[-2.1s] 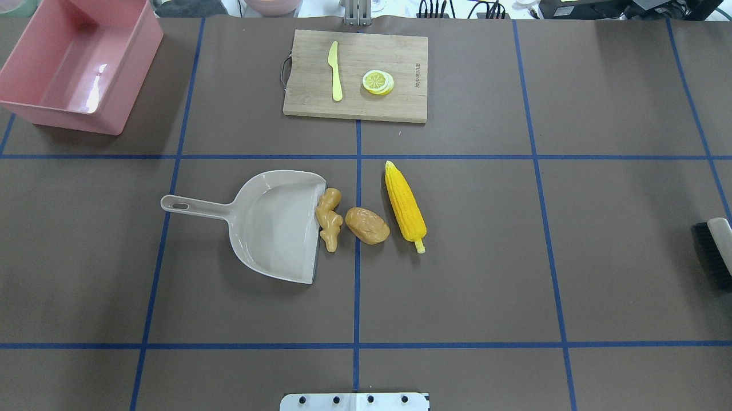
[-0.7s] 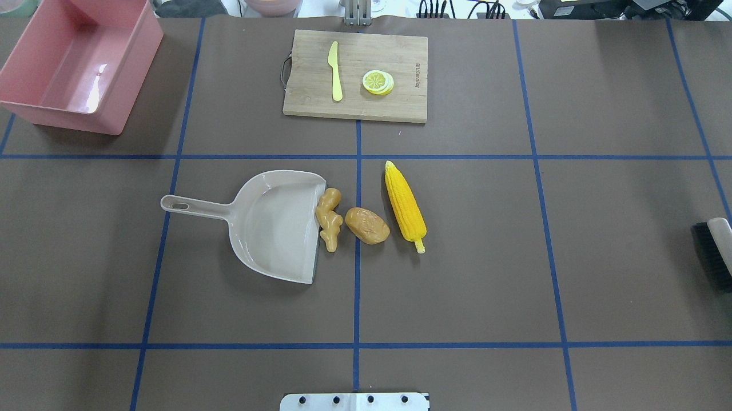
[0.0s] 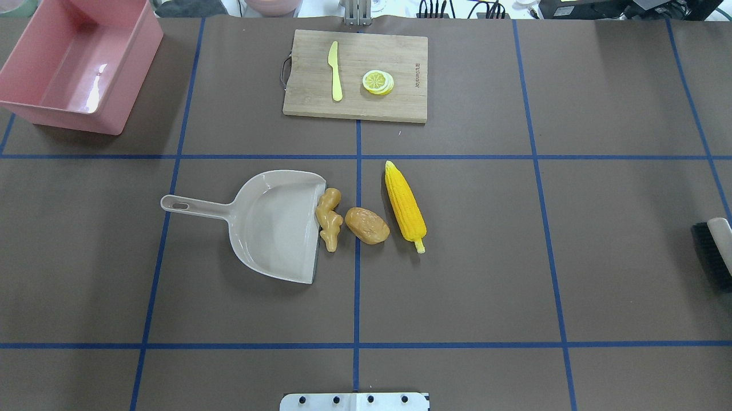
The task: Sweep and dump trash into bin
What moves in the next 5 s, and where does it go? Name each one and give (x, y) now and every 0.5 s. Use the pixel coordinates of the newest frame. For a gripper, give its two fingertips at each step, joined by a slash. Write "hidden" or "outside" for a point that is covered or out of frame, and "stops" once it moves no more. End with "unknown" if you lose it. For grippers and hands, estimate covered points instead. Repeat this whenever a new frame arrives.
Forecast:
robot's left gripper: outside outside outside outside outside/(3, 124) (75, 129)/(99, 158) (181, 164)/(189, 206) (208, 181)/(194, 228) (209, 177)/(195, 222) (202, 182)/(190, 226) (202, 185)/(192, 227)

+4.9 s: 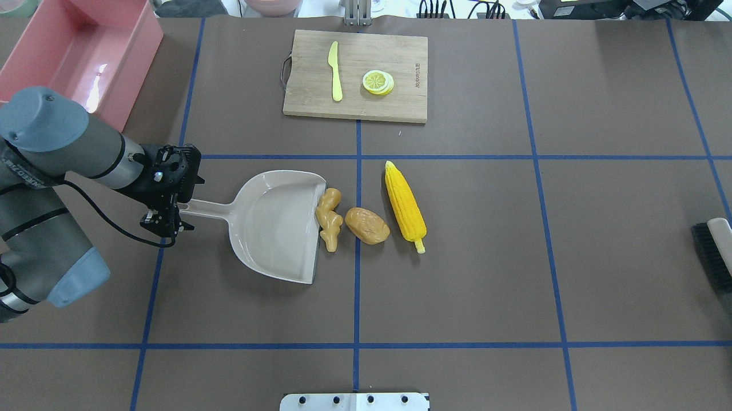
white hand brush with black bristles: (730, 274) (715, 247) (701, 221) (686, 194) (605, 163) (530, 160) (492, 200) (471, 225) (455, 229) (428, 227) (403, 229)
yellow corn cob: (405, 205) (405, 205) (405, 205) (405, 205) (405, 205) (405, 205) (405, 205) (405, 205) (405, 205) (399, 206) (382, 208)
robot's left gripper: (202, 185)/(191, 227) (208, 188)/(199, 228) (214, 189)/(205, 228) stops
robot's right gripper: outside outside outside (699, 257)/(710, 254) (607, 213)/(619, 210) (525, 208)/(537, 207) (483, 251)/(496, 252) (466, 279)/(479, 278) (453, 278)/(466, 277) (425, 275)/(438, 274) (403, 279)/(415, 278)

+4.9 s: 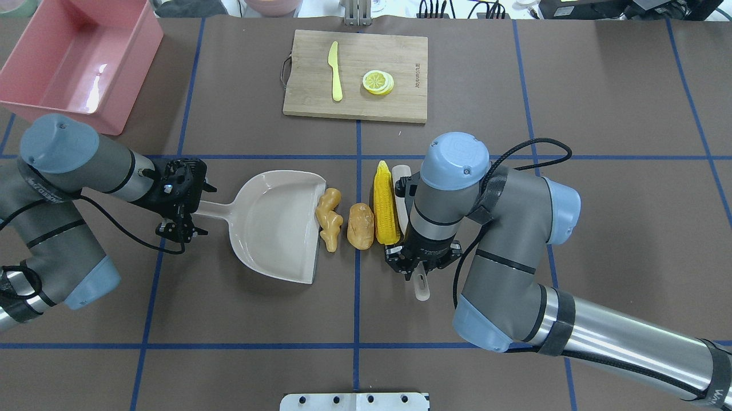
white hand brush with black bristles: (407, 228) (387, 233) (367, 239) (345, 238) (326, 234) (315, 231) (332, 233) (381, 243) (431, 254) (434, 252) (404, 247)
tan ginger root: (329, 218) (317, 214) (300, 211) (288, 206) (281, 203) stops
brown potato: (360, 226) (341, 229) (320, 232) (298, 231) (281, 232) (273, 233) stops
yellow corn cob: (387, 208) (365, 209) (346, 209) (326, 211) (311, 216) (331, 222) (361, 227) (364, 230) (366, 233) (373, 237) (372, 236)
robot's right gripper: (407, 277)/(419, 276) (386, 283)/(398, 282) (363, 288)/(376, 288) (336, 287)/(349, 287) (312, 286)/(325, 287) (291, 280)/(305, 282) (305, 266)/(318, 269) (401, 255)/(415, 256) (448, 302)/(461, 302) (438, 305)/(451, 305) (402, 295)/(415, 294)

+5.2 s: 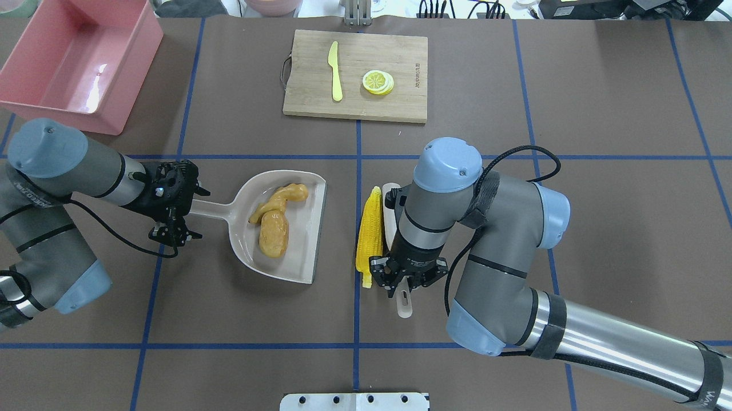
white hand brush with black bristles: (393, 245) (377, 246) (363, 253) (348, 263) (331, 265) (321, 266) (309, 262) (300, 258) (300, 257) (314, 253) (329, 248)
tan ginger root: (278, 202) (278, 202) (278, 202) (278, 202) (278, 202) (277, 201) (271, 199) (269, 199) (263, 197) stops
brown potato: (273, 233) (273, 233) (273, 233) (273, 233) (273, 233) (273, 233) (263, 234) (255, 235) stops
yellow corn cob: (371, 235) (352, 235) (332, 235) (327, 235) (314, 232) (303, 231) (292, 229) (284, 227) (282, 226) (285, 226) (289, 226)
robot's right gripper: (390, 295)/(403, 295) (367, 295)/(379, 296) (351, 301)/(364, 302) (333, 311)/(346, 313) (313, 313)/(325, 315) (300, 314)/(312, 316) (286, 310)/(299, 313) (274, 305)/(286, 307) (269, 305)/(282, 308) (290, 298)/(303, 301) (306, 297)/(318, 300)

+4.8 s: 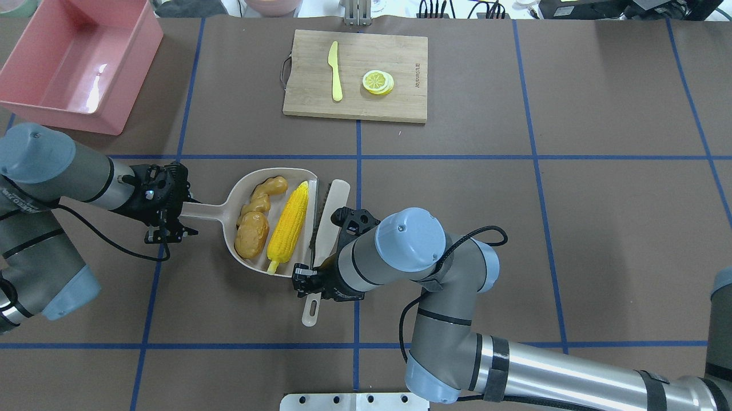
white dustpan: (255, 220) (255, 220) (255, 220) (255, 220) (256, 220) (258, 216) (260, 211) (264, 201) (244, 174) (139, 119) (40, 106)
white hand brush with black bristles: (323, 248) (336, 249) (350, 251) (372, 252) (401, 255) (430, 258) (463, 261) (514, 250) (582, 231) (638, 238) (657, 252)
tan ginger root: (262, 196) (261, 197) (261, 198) (261, 197) (262, 196) (262, 193) (264, 190) (268, 180) (249, 149) (135, 101) (14, 90)
brown potato: (252, 234) (252, 235) (252, 236) (252, 236) (254, 234) (255, 232) (258, 228) (264, 220) (245, 195) (144, 142) (35, 123)
yellow corn cob: (288, 226) (289, 226) (289, 226) (289, 226) (291, 225) (296, 221) (301, 215) (306, 203) (286, 171) (170, 110) (53, 90)
robot's left gripper: (200, 207)/(196, 233) (200, 210)/(197, 230) (200, 212)/(197, 228) (200, 212)/(198, 227) (201, 210)/(199, 225) (203, 208)/(201, 223) (201, 208)/(201, 224) (207, 205)/(208, 221) (186, 186)/(187, 202) (79, 154)/(85, 169) outside
robot's right gripper: (299, 294)/(311, 298) (313, 299)/(325, 303) (327, 298)/(340, 301) (352, 300)/(364, 303) (388, 305)/(401, 307) (427, 310)/(440, 311) (454, 315)/(467, 315) (511, 309)/(526, 308) (588, 286)/(603, 284) (640, 293)/(653, 291) (657, 305)/(669, 303)

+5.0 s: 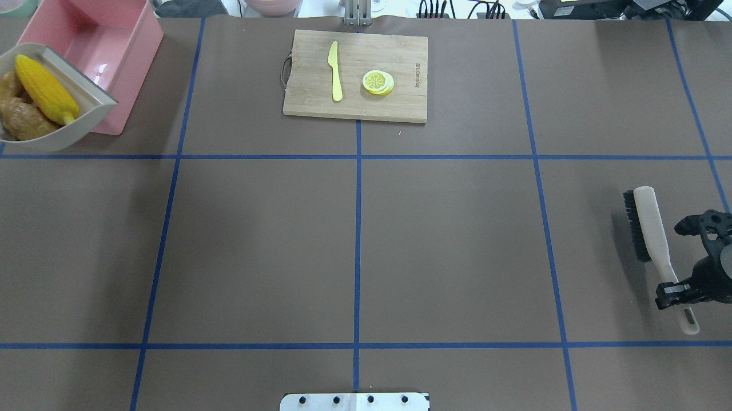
white dustpan: (34, 105) (10, 98) (0, 91) (0, 77) (0, 66) (0, 54) (45, 60) (155, 101) (206, 154) (235, 210) (243, 219)
white hand brush with black bristles: (658, 252) (672, 266) (677, 275) stops
tan ginger root: (7, 89) hidden hidden hidden (39, 39) (82, 42) stops
brown potato: (29, 122) hidden hidden hidden (63, 65) (109, 71) stops
yellow corn cob: (46, 89) (15, 85) (6, 77) (65, 73) (98, 72) stops
robot's left gripper: outside outside outside outside outside outside outside (75, 87)/(77, 104) (193, 178)/(190, 194) (187, 206)/(183, 222) (186, 209)/(183, 224)
robot's right gripper: (657, 305)/(670, 304) (673, 319)/(686, 319) (681, 328)/(693, 327) (680, 330)/(696, 328) (668, 327)/(711, 323) (670, 316)/(713, 313) (694, 286)/outside outside outside outside outside

